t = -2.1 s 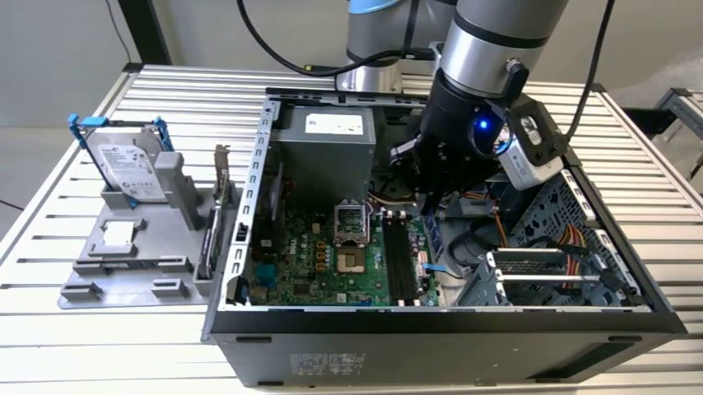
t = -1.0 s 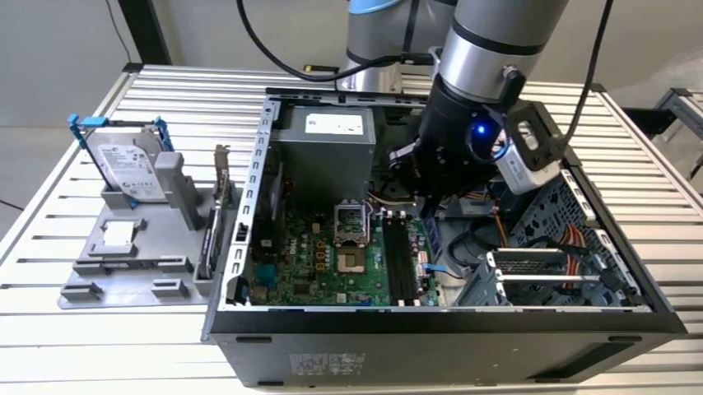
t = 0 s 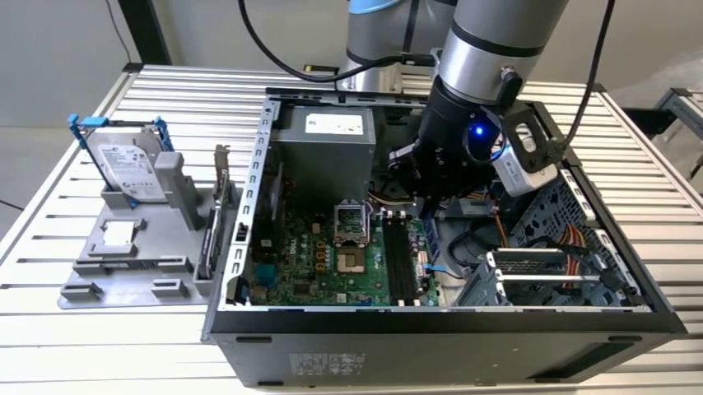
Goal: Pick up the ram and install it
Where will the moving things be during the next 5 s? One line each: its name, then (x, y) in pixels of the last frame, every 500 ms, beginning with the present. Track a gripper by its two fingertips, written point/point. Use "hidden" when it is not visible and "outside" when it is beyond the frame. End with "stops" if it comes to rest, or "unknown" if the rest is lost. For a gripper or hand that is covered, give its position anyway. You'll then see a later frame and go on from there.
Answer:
RAM stick: (429, 235) (429, 236) (429, 236) (429, 237) (429, 239) (429, 241) (429, 243) (429, 244) (428, 246) stops
gripper: (425, 213)/(425, 213) (424, 214)/(424, 214) (424, 215)/(424, 215) (424, 215)/(424, 215) (425, 217)/(425, 217) (425, 219)/(425, 219) (425, 221)/(425, 221) (425, 222)/(425, 222) (424, 224)/(424, 224) stops

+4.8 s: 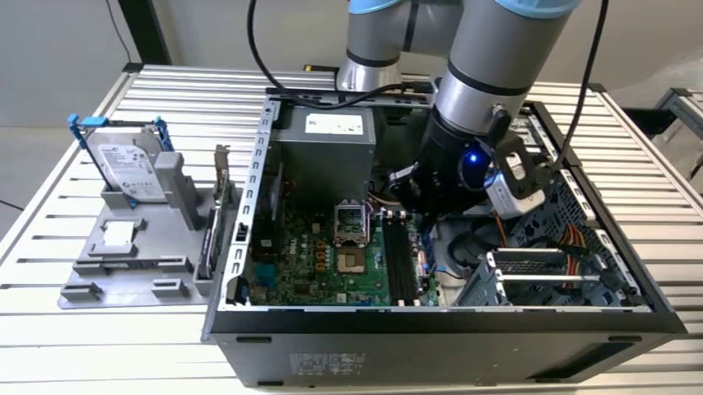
RAM stick: (427, 249) (426, 251) (425, 252) (424, 253) (423, 256) (422, 258) (421, 259) stops
gripper: (423, 228)/(423, 228) (422, 230)/(422, 230) (422, 232)/(422, 232) (421, 234)/(421, 234) (420, 235)/(420, 235) (420, 237)/(420, 237) (419, 239)/(419, 239) stops

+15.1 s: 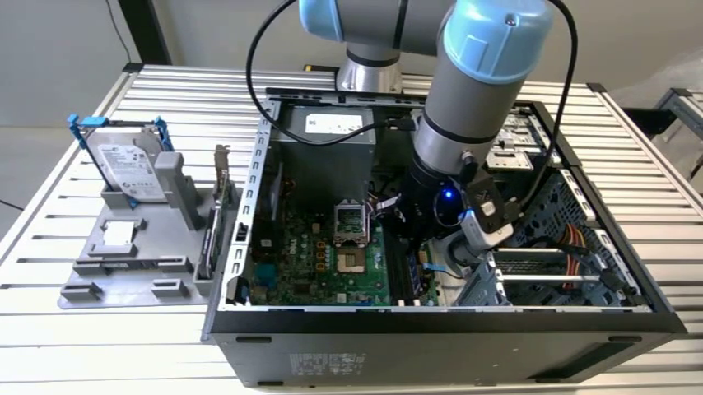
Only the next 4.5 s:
gripper: (410, 250)/(410, 250) (441, 245)/(382, 244) (441, 244)/(382, 243) (444, 239)/(384, 238) (446, 235)/(385, 233) (414, 240)/(414, 240) stops

